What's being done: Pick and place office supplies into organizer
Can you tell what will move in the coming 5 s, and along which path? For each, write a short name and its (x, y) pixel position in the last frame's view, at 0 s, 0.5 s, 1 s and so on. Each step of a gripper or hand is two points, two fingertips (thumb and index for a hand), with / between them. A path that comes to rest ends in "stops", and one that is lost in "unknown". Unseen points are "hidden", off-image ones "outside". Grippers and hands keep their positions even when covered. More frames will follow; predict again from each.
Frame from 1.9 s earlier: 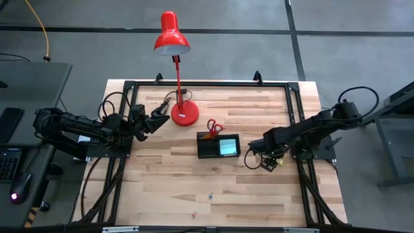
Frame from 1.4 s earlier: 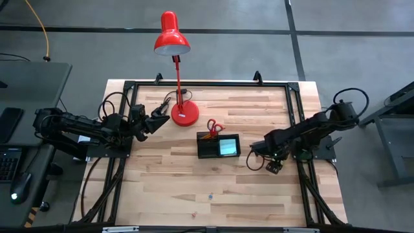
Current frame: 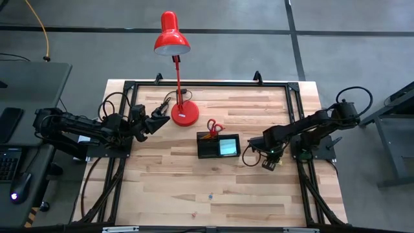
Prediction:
yellow eraser: (279, 161) hidden (267, 168) hidden (267, 168) hidden hidden (267, 168) stops
robot's left gripper: (170, 118)/(168, 120) (170, 119)/(169, 120) (170, 119)/(169, 120) (171, 121)/(169, 123) (171, 118)/(170, 120) (172, 124)/(170, 126) (175, 119)/(174, 121) (176, 120)/(175, 122) (176, 122)/(176, 124) (177, 123)/(176, 124) (177, 126)/(176, 127)
robot's right gripper: (274, 161)/(275, 161) (269, 157)/(269, 157) (255, 160)/(255, 160) (245, 172)/(249, 170) (247, 182)/(250, 180) (244, 170)/(251, 167) (252, 173)/(256, 171) (254, 171)/(255, 171) (249, 171)/(251, 170) (254, 177)/(260, 175) (258, 176)/(263, 174)

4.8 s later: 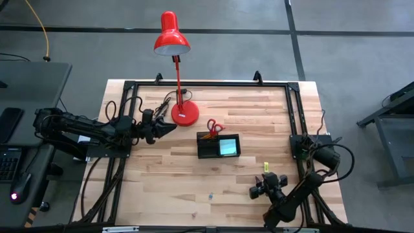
robot's right gripper: (256, 176)/(261, 174) (259, 176)/(264, 174) (258, 172)/(263, 170) (259, 169)/(262, 168) (258, 169)/(258, 169) (246, 184)/(246, 184) (247, 184)/(247, 184) (255, 169)/(259, 168) (254, 159)/(261, 157) (246, 167)/(253, 164) (256, 166)/(263, 163)

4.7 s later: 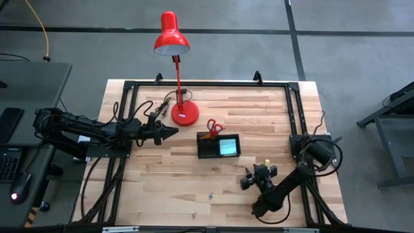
yellow eraser: (267, 164) (267, 164) (267, 164) (266, 165) hidden hidden hidden hidden hidden (237, 190) (237, 190)
robot's right gripper: (245, 167)/(253, 164) (259, 164)/(266, 161) (261, 160)/(268, 158) (261, 162)/(268, 160) (261, 162)/(262, 162) (240, 176)/(241, 175) (232, 181)/(232, 181) (240, 188)/(240, 188) (242, 200)/(243, 200) (233, 202)/(239, 198) (232, 202)/(238, 198)

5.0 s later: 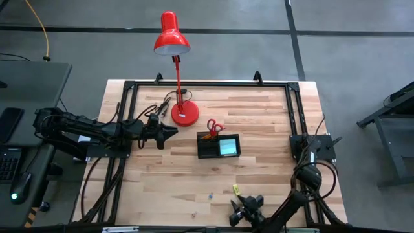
robot's right gripper: (232, 202)/(238, 198) (233, 203)/(238, 199) (230, 209)/(235, 205) (231, 208)/(236, 204) (237, 198)/(242, 195) (236, 203)/(241, 199) (236, 203)/(243, 198) (234, 194)/(241, 189) (230, 188)/(238, 184) (236, 188)/(239, 187) (238, 188)/(239, 188)

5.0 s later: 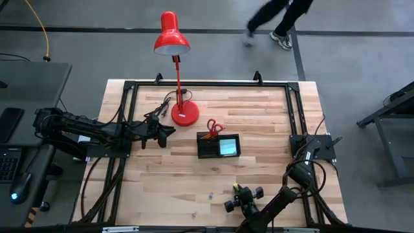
yellow eraser: (237, 189) (237, 190) (231, 187) hidden hidden hidden hidden hidden hidden (208, 151) (208, 151)
smartphone: (8, 125) (8, 125) (8, 125) (8, 125) (8, 125) (8, 125) (8, 124) (7, 122) (25, 102) (47, 78) (106, 41)
hand on the left: outside outside outside outside (140, 20)/(132, 24) (47, 78)/(22, 80) (27, 107)/(1, 112) (24, 110)/(1, 114) (38, 92)/(16, 96) (56, 69)/(35, 74) (114, 37)/(100, 44)
hand on the right: outside outside outside outside outside (131, 5)/(129, 18) (113, 7)/(117, 23) (112, 5)/(115, 21) (122, 3)/(124, 13) (135, 0)/(136, 3) outside
robot's right gripper: (238, 188)/(239, 188) (237, 189)/(238, 189) (230, 183)/(230, 183) (221, 156)/(221, 156) (204, 154)/(204, 154) (206, 159)/(206, 159) (209, 156)/(209, 156) (206, 146)/(206, 146) (203, 156)/(203, 156) (207, 190)/(207, 190) (212, 199)/(217, 193)

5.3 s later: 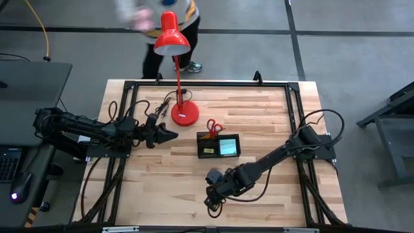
robot's right gripper: (211, 197)/(216, 190) (211, 196)/(217, 190) (208, 197)/(216, 197) (206, 194)/(214, 196) (206, 197)/(214, 200) (207, 195)/(214, 199) (208, 190)/(213, 192) (211, 195)/(213, 196) (209, 197)/(209, 197) (207, 193)/(207, 193) (205, 189)/(205, 189)

